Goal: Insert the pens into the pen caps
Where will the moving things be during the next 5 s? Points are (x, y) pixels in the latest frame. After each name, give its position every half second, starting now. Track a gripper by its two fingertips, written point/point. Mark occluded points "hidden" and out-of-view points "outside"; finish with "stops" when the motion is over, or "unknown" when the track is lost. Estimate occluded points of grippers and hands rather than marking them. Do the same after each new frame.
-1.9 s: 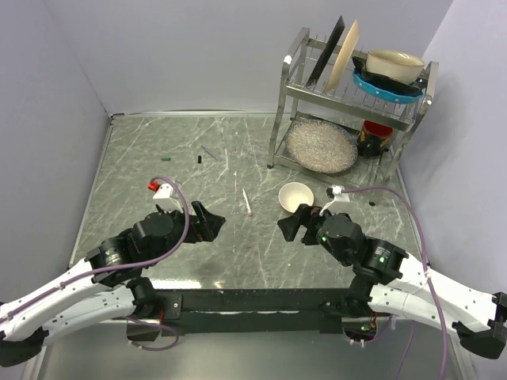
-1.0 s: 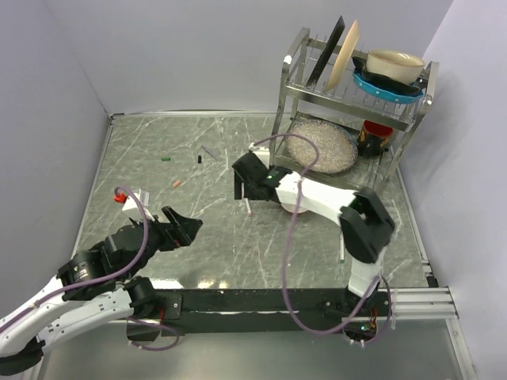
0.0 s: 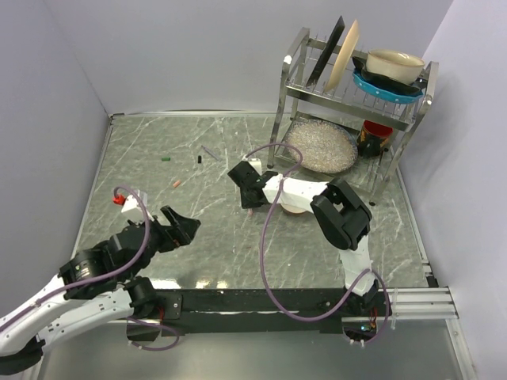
white pen with orange tip: (246, 202) (261, 208) (256, 216) (254, 217) (252, 221) (249, 227) (249, 229) (261, 225) (278, 227) (282, 229) (286, 230)
robot's left gripper: (175, 227)/(199, 221) (198, 233)/(222, 223) (225, 221)/(244, 214) (230, 223)/(249, 217) (232, 217)/(250, 211) (251, 213)/(252, 213) (254, 216)/(255, 216) (222, 187)/(248, 184) (193, 178)/(215, 184) (179, 174)/(186, 175) (175, 180)/(183, 181)
robot's right gripper: (250, 205)/(250, 205) (263, 213)/(263, 213) (257, 222)/(257, 222) (254, 223)/(254, 223) (254, 227)/(254, 227) (247, 232)/(251, 231) (244, 238)/(246, 237) (254, 234)/(256, 234) (272, 236)/(274, 236) (276, 238)/(278, 237) (278, 239)/(280, 238)

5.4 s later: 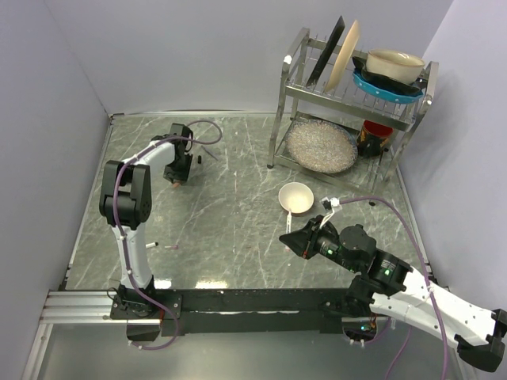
white pen with orange tip: (288, 230) (290, 229) (288, 230) (271, 232) (256, 235) (249, 236) stops
orange pen cap: (177, 184) (180, 189) (191, 203) (230, 206) (248, 206) (246, 206) (246, 209) (247, 212) (249, 212) (249, 214) hidden
robot's left gripper: (173, 182)/(181, 184) (177, 185)/(181, 185) (191, 200)/(192, 200) (244, 203)/(245, 203) (246, 204)/(246, 204) (246, 207)/(246, 207) (247, 209)/(247, 209) (248, 214)/(248, 214) (249, 221)/(253, 225) (253, 218)/(257, 225) (255, 215)/(259, 221)
robot's right gripper: (280, 238)/(282, 237) (282, 237)/(285, 236) (281, 238)/(283, 237) (267, 245)/(269, 244) (247, 244)/(248, 243) (242, 247)/(244, 246) (242, 245)/(244, 243) (243, 243)/(245, 242) (246, 241)/(248, 239) (245, 249)/(246, 246) (245, 252)/(246, 249)

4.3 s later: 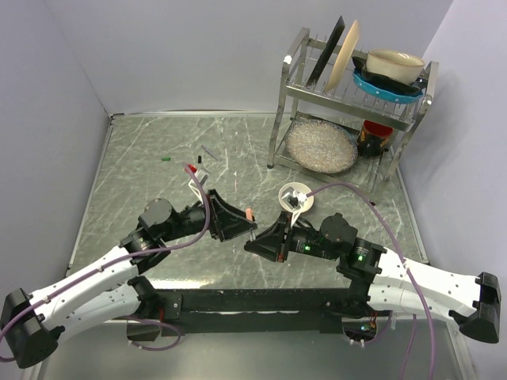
white pen with orange tip: (253, 234) (252, 236) (251, 237) (251, 238) (251, 239) (248, 241) (246, 241) (245, 239) (243, 234) (241, 228) (246, 231)
robot's left gripper: (253, 218)/(256, 224) (255, 215)/(258, 222) (256, 216)/(258, 220) (259, 219)/(259, 219) (256, 222)/(256, 222) (255, 225)/(255, 226) (252, 223)/(252, 223) (248, 221)/(248, 222) (244, 216)/(244, 216) (243, 208)/(244, 209) (261, 211)/(262, 211)
robot's right gripper: (245, 247)/(246, 244) (245, 251)/(246, 248) (245, 253)/(246, 250) (247, 249)/(248, 247) (247, 251)/(248, 249) (243, 255)/(244, 252) (241, 253)/(242, 250) (242, 250)/(242, 247) (240, 242)/(240, 240) (237, 238)/(238, 235) (263, 238)/(272, 217)

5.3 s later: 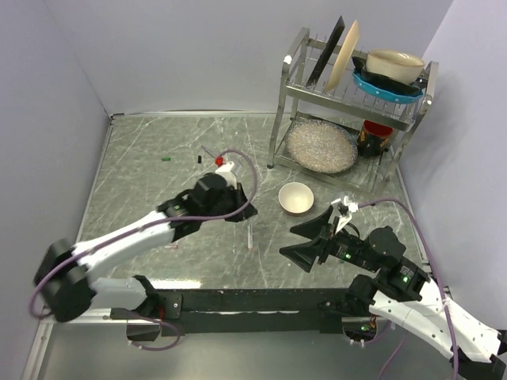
white pen with orange tip: (250, 233) (251, 234) (260, 234) (266, 233) stops
white pen with green tip: hidden hidden hidden hidden (341, 246) (341, 246) (341, 247) (338, 248) (330, 252) (326, 254) (323, 257)
robot's left gripper: (254, 211)/(255, 211) (250, 221)/(252, 221) (242, 222)/(253, 220) (204, 200)/(227, 188) (176, 213)/(199, 199) (181, 212)/(203, 203) (186, 212)/(208, 205) stops
robot's right gripper: (279, 248)/(289, 229) (282, 245)/(294, 228) (285, 241)/(300, 228) (284, 236)/(302, 228) (303, 226)/(328, 232) (331, 225)/(353, 239) (332, 229)/(347, 241) (328, 232)/(342, 240) (323, 238)/(328, 240) (315, 239)/(330, 246) (313, 250)/(330, 256)

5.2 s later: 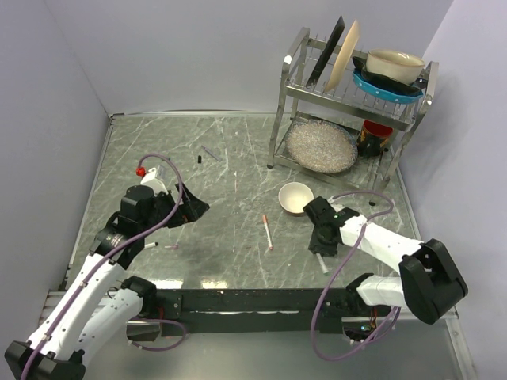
white pen with green tip: (319, 258) (307, 255) (295, 246) (292, 244) (282, 237) (263, 235) (252, 236) (249, 238) (250, 239) (253, 237) (264, 235)
robot's left gripper: (185, 211)/(207, 205) (185, 211)/(207, 205) (185, 211)/(207, 205) (185, 211)/(207, 205) (204, 217)/(221, 211) (235, 230)/(250, 225) (247, 227)/(255, 224) (254, 227)/(255, 227) (256, 226)/(256, 226) (242, 217)/(255, 211) (187, 171)/(198, 155)
robot's right gripper: (314, 251)/(324, 254) (302, 243)/(306, 244) (292, 245)/(300, 246) (290, 251)/(295, 252) (284, 246)/(287, 246) (260, 241)/(263, 241) (249, 244)/(253, 243) (247, 247)/(250, 246) (238, 246)/(244, 246) (241, 245)/(244, 245) (254, 242)/(256, 242)

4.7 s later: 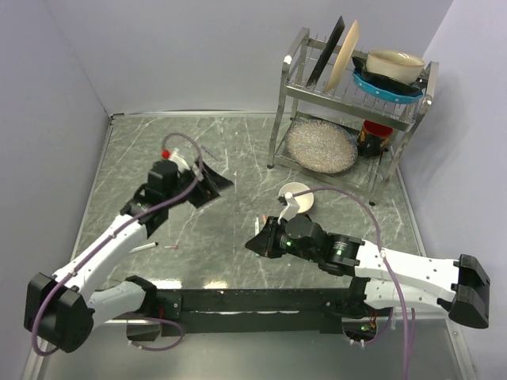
white pen with green tip: (257, 236) (269, 234) (276, 230) (279, 230) (282, 230) (282, 230) (284, 230) (290, 237) (298, 244) stops
green pen cap: hidden hidden (166, 159) (166, 159) (166, 159) (166, 160) (169, 168) (191, 200) (211, 228) (214, 234) (214, 234)
robot's left gripper: (219, 194)/(232, 183) (171, 160)/(178, 144) (167, 159)/(172, 148) (165, 159)/(169, 149) (164, 165)/(167, 156) (162, 164)/(164, 159) (166, 161)/(166, 161) (188, 197)/(188, 197) (214, 229)/(214, 228) (210, 235)/(219, 234) (213, 234)/(217, 234)
robot's right gripper: (247, 245)/(249, 244) (259, 242)/(262, 241) (267, 237)/(270, 236) (270, 235)/(274, 234) (272, 235)/(275, 234) (272, 234)/(276, 234) (273, 235)/(276, 234) (278, 240)/(281, 239) (287, 250)/(290, 249) stops

